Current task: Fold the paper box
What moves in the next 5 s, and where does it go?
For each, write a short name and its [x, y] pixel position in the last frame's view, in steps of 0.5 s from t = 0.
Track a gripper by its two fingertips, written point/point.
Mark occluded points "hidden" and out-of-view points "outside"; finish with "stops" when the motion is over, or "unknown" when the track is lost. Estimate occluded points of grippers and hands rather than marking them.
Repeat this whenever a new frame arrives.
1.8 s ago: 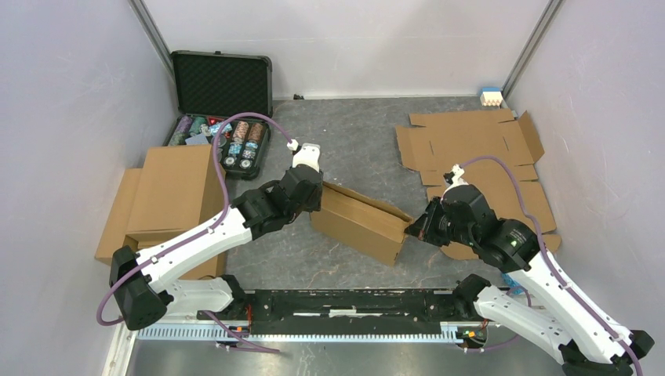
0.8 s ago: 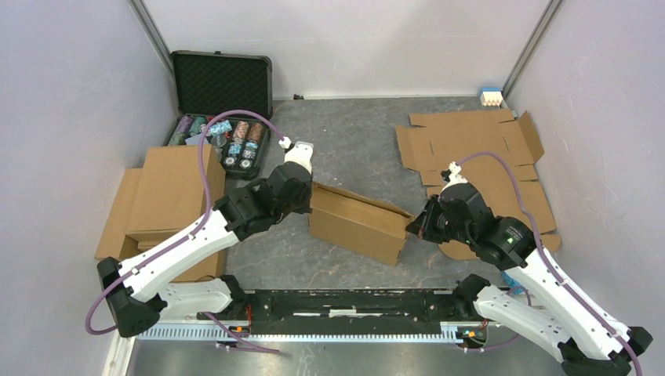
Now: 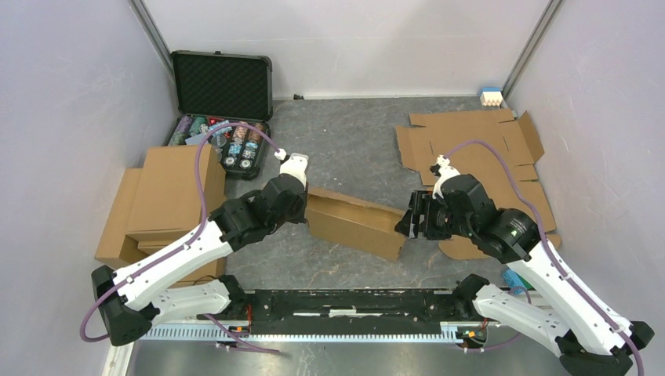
robot's left gripper: [305, 203]/[305, 203] [305, 203]/[305, 203] [306, 203]/[306, 203] [307, 203]/[307, 203] [307, 203]/[307, 203] [307, 203]/[307, 203] [293, 210]/[302, 213] [311, 188]/[311, 188] [304, 212]/[304, 212] [311, 187]/[311, 187] [310, 199]/[310, 199]
robot's right gripper: [396, 227]/[417, 227] [405, 199]/[413, 197] [399, 221]/[399, 221] [396, 207]/[405, 201] [372, 222]/[379, 212] [368, 229]/[368, 229] [367, 235]/[367, 235] [366, 236]/[366, 236] [366, 236]/[366, 236] [366, 236]/[366, 236] [367, 236]/[371, 230]

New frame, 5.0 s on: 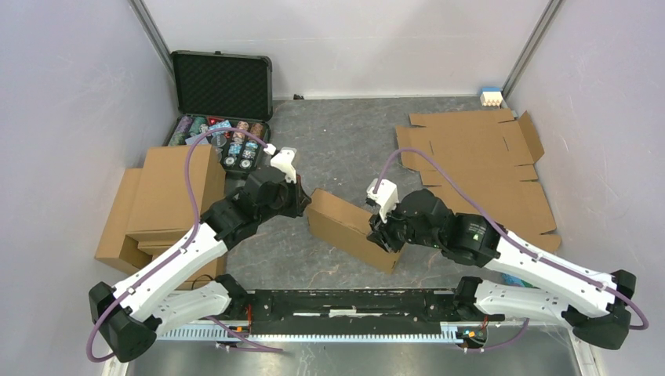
brown cardboard box: [353, 230] [353, 230] [354, 230] [354, 230] [351, 230] [350, 230] [348, 230] [349, 234] [347, 238] [342, 242] [337, 245]
robot's left gripper: [310, 199]/[310, 199] [310, 199]/[310, 199] [310, 199]/[310, 199] [310, 199]/[310, 199] [300, 199]/[309, 201] [287, 204]/[301, 206] [273, 206]/[294, 209] [291, 204]/[313, 220] [319, 189]/[332, 217] [330, 211]/[330, 243] [334, 226]/[334, 249]
robot's right gripper: [368, 235]/[372, 228] [393, 235]/[393, 235] [398, 235]/[398, 235] [400, 241]/[400, 241] [388, 246]/[411, 225] [365, 243]/[383, 216] [361, 239]/[371, 221] [364, 240]/[369, 219] [363, 249]/[366, 227] [357, 251]/[358, 228] [357, 251]/[358, 228]

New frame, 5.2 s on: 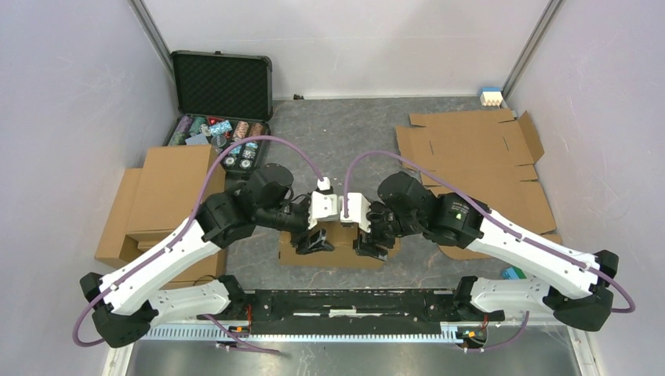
brown cardboard box: [335, 243] [291, 195] [233, 151] [189, 159] [163, 166] [162, 172] [160, 177] [152, 178] [145, 179] [137, 180] [137, 180]
robot's left gripper: [334, 224]/[334, 248] [295, 180]/[307, 200] [240, 131]/[253, 147] [177, 149]/[193, 162] [178, 144]/[200, 164] [189, 159]/[222, 170] [228, 164]/[228, 164] [183, 171]/[193, 170] [217, 163]/[247, 155] [279, 191]/[304, 185] [252, 194]/[279, 192]
robot's right gripper: [357, 251]/[358, 224] [381, 221]/[400, 187] [390, 215]/[412, 183] [384, 224]/[403, 189] [394, 230]/[411, 193] [383, 230]/[400, 194] [382, 230]/[399, 195] [385, 231]/[401, 195] [376, 226]/[397, 197] [369, 200]/[397, 183] [433, 197]/[463, 200]

